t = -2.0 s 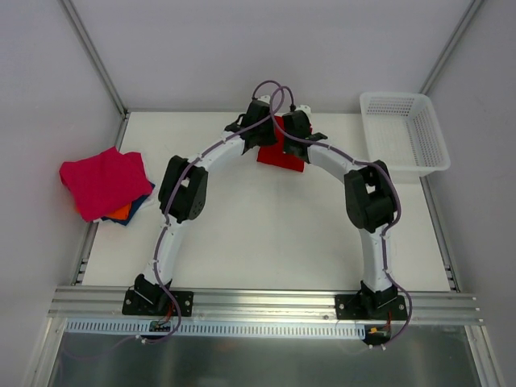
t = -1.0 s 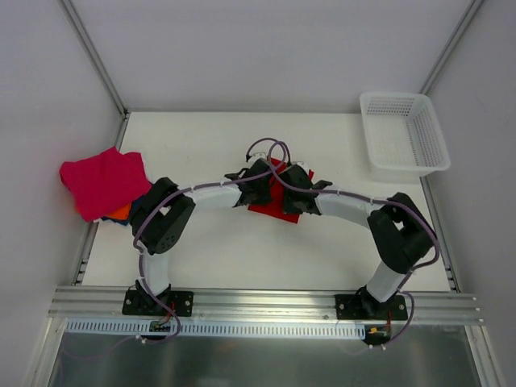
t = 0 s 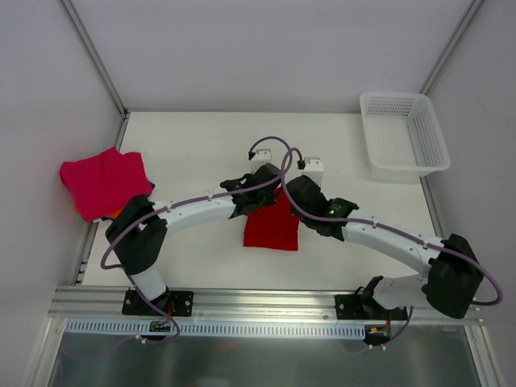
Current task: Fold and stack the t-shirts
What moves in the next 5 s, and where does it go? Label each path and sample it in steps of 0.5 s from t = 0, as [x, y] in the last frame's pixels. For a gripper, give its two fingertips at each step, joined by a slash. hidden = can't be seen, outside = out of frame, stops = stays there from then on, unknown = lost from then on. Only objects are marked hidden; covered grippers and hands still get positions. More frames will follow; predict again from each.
robot's left gripper: [268, 194]/[268, 194] [260, 186]/[261, 186] [253, 199]/[253, 199] [251, 188]/[252, 188] [220, 239]/[240, 237] [242, 238]/[255, 233] [254, 232]/[265, 228] [242, 226]/[259, 224] [249, 220]/[265, 218] stops
robot's right gripper: [297, 199]/[297, 199] [291, 194]/[291, 194] [287, 200]/[287, 200] [288, 193]/[289, 193] [301, 195]/[329, 194] [309, 212]/[337, 211] [319, 214]/[347, 214] [321, 215]/[350, 215] [302, 227]/[329, 227] [296, 230]/[321, 233] [293, 222]/[316, 227]

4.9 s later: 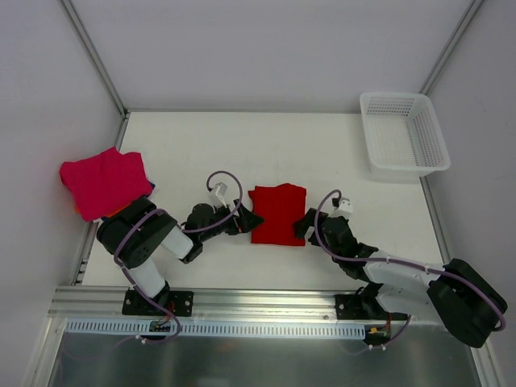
red t-shirt: [278, 215] [278, 215] [275, 214] [273, 216] [272, 215] [271, 215] [272, 214] [274, 214] [271, 216] [254, 219] [220, 221]
robot's left gripper: [247, 220]/[263, 218] [247, 221]/[262, 219] [246, 221]/[261, 219] [247, 220]/[261, 218] [247, 221]/[261, 220] [242, 221]/[259, 219] [255, 214]/[269, 213] [264, 217]/[278, 217] [270, 220]/[280, 220] [269, 222]/[271, 221] [218, 224]/[221, 223]
robot's right gripper: [294, 223]/[316, 229] [289, 215]/[310, 222] [276, 207]/[295, 213] [283, 215]/[291, 218] [285, 217]/[286, 217] [283, 217]/[284, 217] [284, 217]/[284, 217] [283, 217]/[283, 217] [283, 217]/[283, 217] [270, 219]/[292, 220] [286, 216]/[311, 215]

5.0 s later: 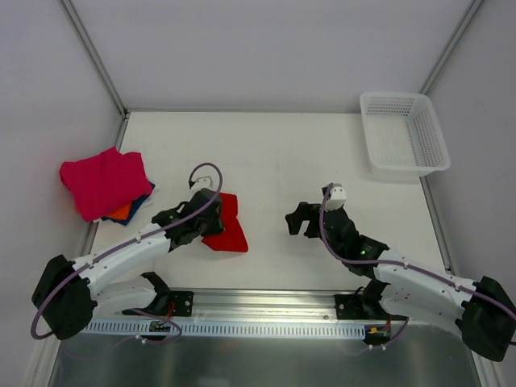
red t-shirt: [221, 222] [183, 198] [146, 158] [119, 168] [118, 166] [111, 170] [101, 175] [104, 144] [109, 160] [101, 178] [98, 181]
robot's left gripper: [218, 224]/[221, 223] [184, 197]/[187, 197] [140, 158]/[143, 157] [113, 162]/[116, 160] [115, 134]/[118, 132] [111, 183]/[114, 180] [92, 177]/[95, 175] [101, 140]/[104, 138] [110, 171]/[113, 168] [79, 184]/[94, 170] [83, 175]/[88, 171]
robot's right gripper: [286, 216]/[311, 215] [289, 224]/[314, 222] [291, 227]/[316, 224] [297, 228]/[322, 225] [301, 233]/[326, 230] [299, 232]/[324, 228] [304, 231]/[329, 227] [305, 235]/[331, 232] stops

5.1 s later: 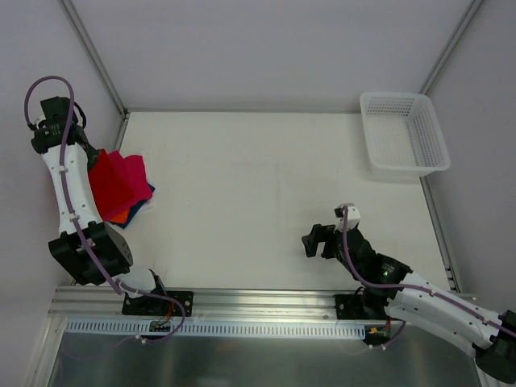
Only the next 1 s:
red t-shirt: [98, 181] [96, 185] [94, 193]
robot's left gripper: [87, 169]/[88, 169] [97, 191]/[97, 191] [109, 188]/[110, 188]

